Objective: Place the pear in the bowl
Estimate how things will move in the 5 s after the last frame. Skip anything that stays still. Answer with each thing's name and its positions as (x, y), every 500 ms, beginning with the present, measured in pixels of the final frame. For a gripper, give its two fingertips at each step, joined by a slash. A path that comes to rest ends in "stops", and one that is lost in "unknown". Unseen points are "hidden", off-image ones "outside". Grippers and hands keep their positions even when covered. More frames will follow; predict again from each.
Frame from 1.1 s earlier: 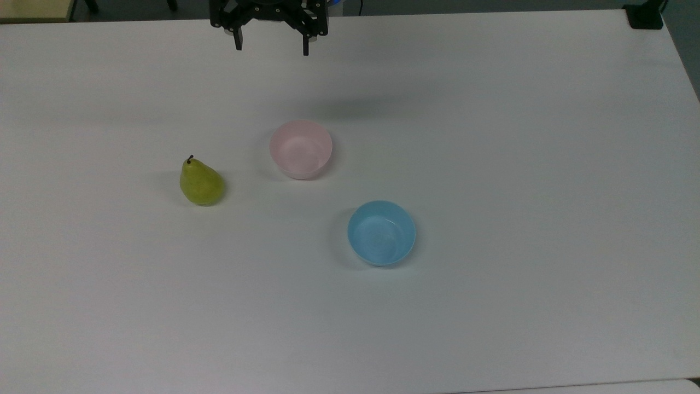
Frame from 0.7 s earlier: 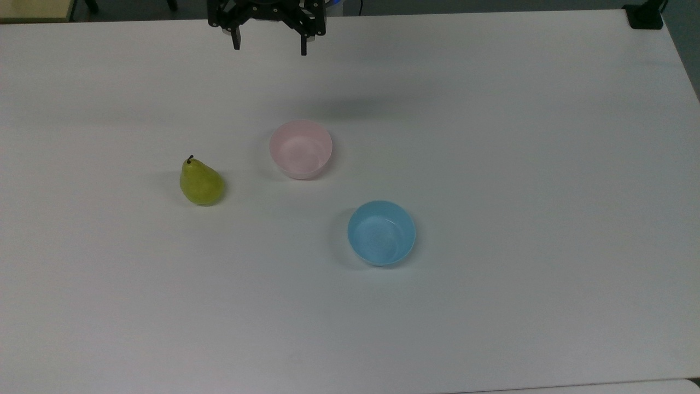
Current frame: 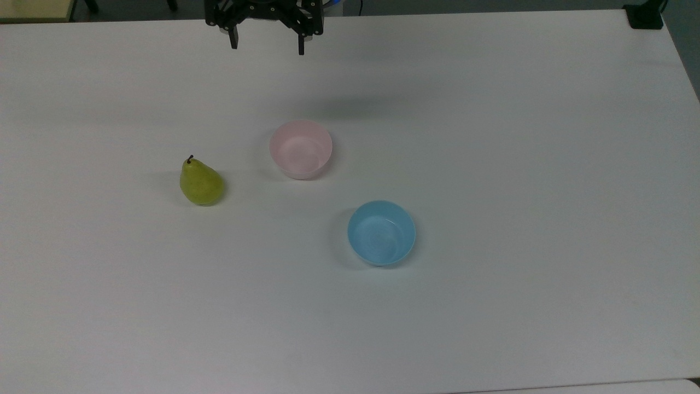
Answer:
green pear: (201, 182) (201, 182) (201, 182) (201, 182) (201, 182) (201, 182) (195, 178) (185, 148) (215, 110) (273, 110) (306, 134)
black robot gripper: (234, 48)/(302, 55) (201, 48)/(269, 50) (151, 72)/(219, 71) (140, 129)/(203, 127) (156, 171)/(214, 168) (169, 186)/(222, 182) (174, 185)/(217, 182) (162, 155)/(209, 152) (190, 115)/(241, 114) (249, 114)/(296, 114) (285, 138)/(327, 139)

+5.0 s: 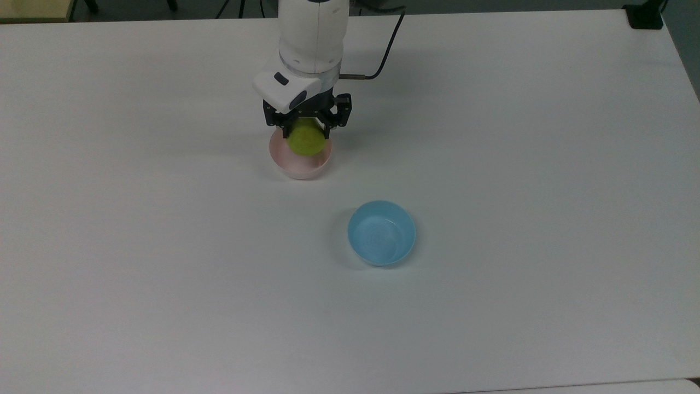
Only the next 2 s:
green pear: (306, 134) (300, 136) (300, 142) (296, 143) (299, 149)
black robot gripper: (285, 138)/(327, 139) (279, 141)/(320, 142) (280, 145)/(320, 146) (276, 145)/(317, 147) (272, 144)/(318, 145)

